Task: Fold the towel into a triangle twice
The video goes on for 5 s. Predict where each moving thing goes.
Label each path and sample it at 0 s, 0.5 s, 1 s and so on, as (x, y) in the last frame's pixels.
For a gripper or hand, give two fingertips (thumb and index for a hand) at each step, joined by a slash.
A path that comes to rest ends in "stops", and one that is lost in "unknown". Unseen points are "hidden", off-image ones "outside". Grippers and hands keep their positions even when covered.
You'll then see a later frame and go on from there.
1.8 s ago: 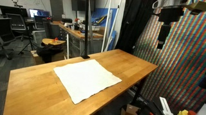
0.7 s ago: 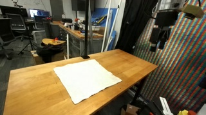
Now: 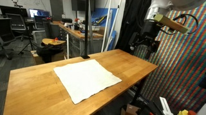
gripper: (146, 59)/(132, 55) (138, 63)/(125, 57) (132, 65)/(120, 60) (130, 70)/(119, 65) (128, 74)/(117, 70) (125, 76)/(114, 72) (124, 79)/(114, 76) (124, 82)/(114, 78) (120, 82)/(115, 80) (117, 80)/(116, 80) (117, 78)/(116, 78)

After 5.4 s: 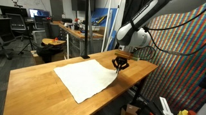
white towel: (86, 78) (86, 78) (87, 79) (86, 79) (85, 79) (83, 80) (82, 80) (80, 79) (77, 78) (76, 78) (75, 79)
gripper: (117, 73)/(117, 73) (119, 67)/(118, 67) (112, 66)/(112, 66) (102, 65)/(102, 65) (98, 63)/(97, 63) (89, 62)/(89, 62) (81, 64)/(81, 64) (76, 60)/(75, 60) (65, 59)/(65, 59) (63, 59)/(63, 59) (64, 61)/(62, 61)

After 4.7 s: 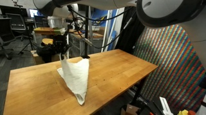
gripper: (63, 59)/(63, 59) (66, 61)/(61, 61) (73, 60)/(62, 61) (89, 63)/(76, 68) (103, 67)/(87, 75) (108, 80)/(95, 91) (106, 88)/(90, 97) (99, 91)/(82, 97) (92, 94)/(76, 99) (89, 99)/(74, 103) (84, 101)/(77, 103)

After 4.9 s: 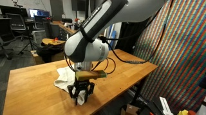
white towel: (75, 79) (74, 79) (74, 76) (74, 75) (74, 74) (73, 72) (73, 69) (75, 67) (76, 66) (76, 65) (76, 68)
human hand: outside outside outside outside outside outside (0, 81)/(6, 83) (17, 72)/(32, 77) (20, 70)/(35, 74) (20, 69)/(42, 73) (3, 73)/(9, 72)
gripper: (85, 102)/(76, 104) (80, 100)/(79, 100) (81, 91)/(80, 91) (82, 84)/(81, 84) (77, 78)/(76, 78) (75, 67)/(75, 67) (76, 59)/(75, 59) (79, 57)/(78, 57) (82, 54)/(81, 54) (81, 53)/(81, 53) (84, 54)/(79, 54)

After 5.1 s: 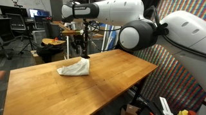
gripper: (84, 54)/(78, 54) (81, 50)/(70, 50) stops

